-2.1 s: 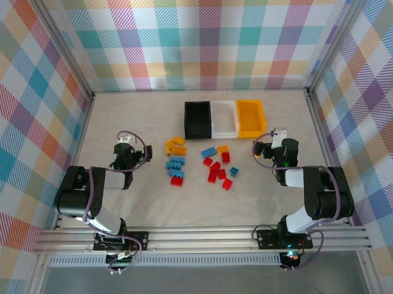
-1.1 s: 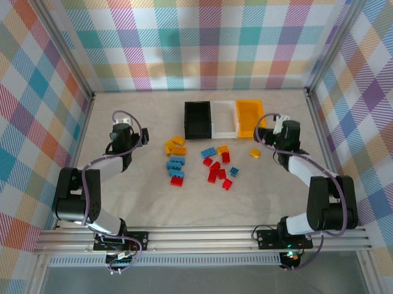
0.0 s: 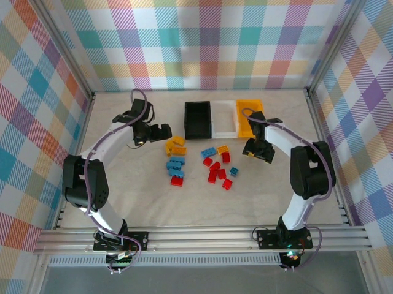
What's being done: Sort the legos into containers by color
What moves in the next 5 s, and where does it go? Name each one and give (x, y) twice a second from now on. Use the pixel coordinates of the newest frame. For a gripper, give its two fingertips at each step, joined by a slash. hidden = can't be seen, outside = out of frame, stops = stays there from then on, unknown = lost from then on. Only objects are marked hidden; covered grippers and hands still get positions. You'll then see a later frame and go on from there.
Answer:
small yellow lego brick: (255, 153) (255, 153) (255, 153) (257, 151) (256, 135) hidden hidden hidden hidden hidden hidden
yellow lego brick: (223, 149) (223, 149) (223, 149) (223, 149) (223, 149) (223, 149) (223, 149) (223, 149) (223, 150) (224, 150) (234, 142)
robot's left gripper: (148, 140)/(168, 136) (148, 142)/(168, 138) (149, 144)/(168, 139) (149, 145)/(169, 140) (150, 145)/(170, 140) (155, 146)/(174, 141) stops
robot's right gripper: (249, 155)/(264, 161) (251, 150)/(264, 155) (250, 151)/(262, 156) (253, 153)/(261, 157) (251, 122)/(259, 126) (246, 118)/(255, 122) (245, 116)/(258, 121) (215, 154)/(229, 151) (217, 155)/(231, 151) (218, 152)/(228, 149) (221, 151)/(229, 149)

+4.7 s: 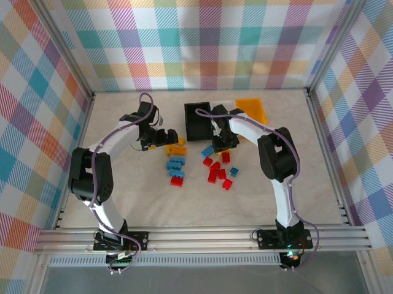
yellow lego brick: (224, 150) (240, 137) (249, 122) (249, 116) hidden (247, 117) (247, 117) (247, 117) (247, 117) hidden hidden
red lego brick: (226, 157) (226, 158) (226, 159) (226, 159) (226, 159) (226, 159) (226, 159) (228, 158) (229, 158) (230, 156) (228, 144)
robot's left gripper: (156, 147)/(175, 142) (156, 147)/(175, 142) (157, 146)/(176, 141) (157, 150)/(176, 145) (163, 149)/(180, 146) (162, 151)/(179, 148) (161, 154)/(178, 151) stops
robot's right gripper: (219, 151)/(227, 149) (225, 144)/(234, 142) (248, 114)/(257, 115) (243, 114)/(255, 116) (234, 130)/(248, 131) (225, 164)/(239, 164) (221, 159)/(232, 158) (224, 158)/(232, 157) (225, 157)/(231, 157) (226, 154)/(232, 154) (225, 146)/(231, 146)

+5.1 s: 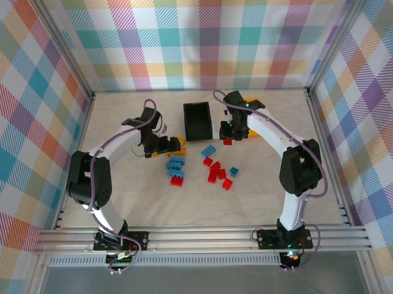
red lego brick: (227, 140) (228, 120) (225, 123) (222, 126) stops
small red lego brick: (227, 184) (227, 184) (227, 184) (227, 184) (227, 184) (227, 184) (227, 184) (229, 184) (232, 180) (230, 146) (225, 123)
robot's right gripper: (224, 138)/(230, 139) (224, 117)/(230, 118) (221, 118)/(226, 119) (220, 122)/(227, 123) (222, 129)/(233, 130) (226, 183)/(241, 183) (221, 187)/(235, 187) (224, 186)/(233, 187) (227, 183)/(236, 183) (226, 148)/(233, 148) (220, 117)/(227, 117)

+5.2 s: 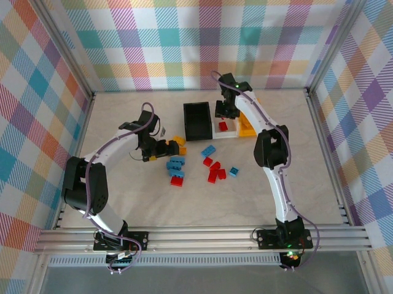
long red lego brick: (212, 176) (212, 176) (212, 176) (212, 176) (212, 176) (212, 176) (214, 177) (219, 152) (224, 119) (222, 119) (219, 118)
robot's left gripper: (157, 158)/(176, 154) (158, 159)/(176, 155) (158, 158)/(177, 154) (159, 158)/(177, 153) (159, 158)/(177, 154) (158, 160)/(177, 156) (158, 164)/(177, 159) (158, 164)/(176, 159) (160, 168)/(180, 163) (159, 169)/(180, 166) (160, 174)/(179, 171)
robot's right gripper: (219, 117)/(226, 117) (219, 119)/(229, 120) (220, 145)/(232, 145) (212, 176)/(224, 174) (208, 185)/(220, 184) (206, 182)/(219, 180) (208, 178)/(216, 177) (216, 175)/(222, 173) (220, 120)/(226, 120) (221, 112)/(227, 114) (218, 113)/(229, 115)

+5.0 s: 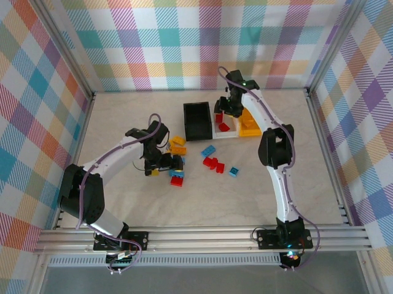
wide red lego brick: (177, 181) (177, 181) (177, 181) (182, 172) (197, 147) (211, 123) hidden hidden hidden hidden hidden
robot's left gripper: (160, 174)/(179, 171) (167, 179)/(185, 180) (169, 181)/(185, 182) (169, 181)/(179, 183) (168, 177)/(178, 178) (209, 122)/(218, 122) (221, 118)/(232, 116) (221, 115)/(235, 112) (182, 122)/(201, 120) (172, 134)/(190, 132) (171, 133)/(189, 132)
robot's right gripper: (218, 113)/(229, 115) (224, 132)/(236, 136) (225, 148)/(238, 151) (225, 147)/(237, 150) (226, 148)/(238, 152) (235, 152)/(247, 157) (236, 151)/(248, 156) (231, 164)/(244, 166) (218, 166)/(230, 164) (216, 168)/(228, 166) (216, 167)/(227, 165)

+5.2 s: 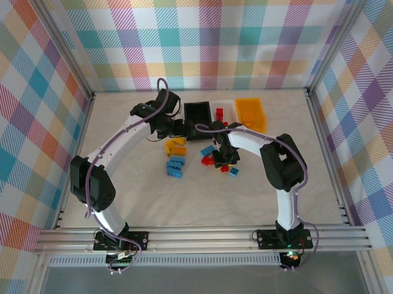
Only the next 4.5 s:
red lego brick: (224, 167) (225, 162) (227, 150) (228, 139) (230, 127) hidden hidden hidden hidden hidden
yellow lego brick: (168, 149) (168, 149) (168, 149) (168, 149) (168, 149) (168, 149) (166, 150) (163, 153) (163, 152) (176, 142)
robot's left gripper: (171, 134)/(190, 132) (169, 137)/(187, 135) (155, 140)/(174, 137) (156, 149)/(174, 145) (164, 151)/(178, 149) (162, 148)/(173, 147) (162, 150)/(169, 149) (162, 156)/(165, 156) (163, 155)/(166, 154) (185, 142)/(187, 140)
robot's right gripper: (219, 167)/(227, 165) (221, 160)/(227, 158) (221, 116)/(227, 116) (219, 112)/(230, 112) (223, 127)/(235, 127) (223, 140)/(235, 140) (222, 141)/(234, 141) (222, 141)/(234, 141) (224, 140)/(236, 142) (217, 134)/(225, 139)

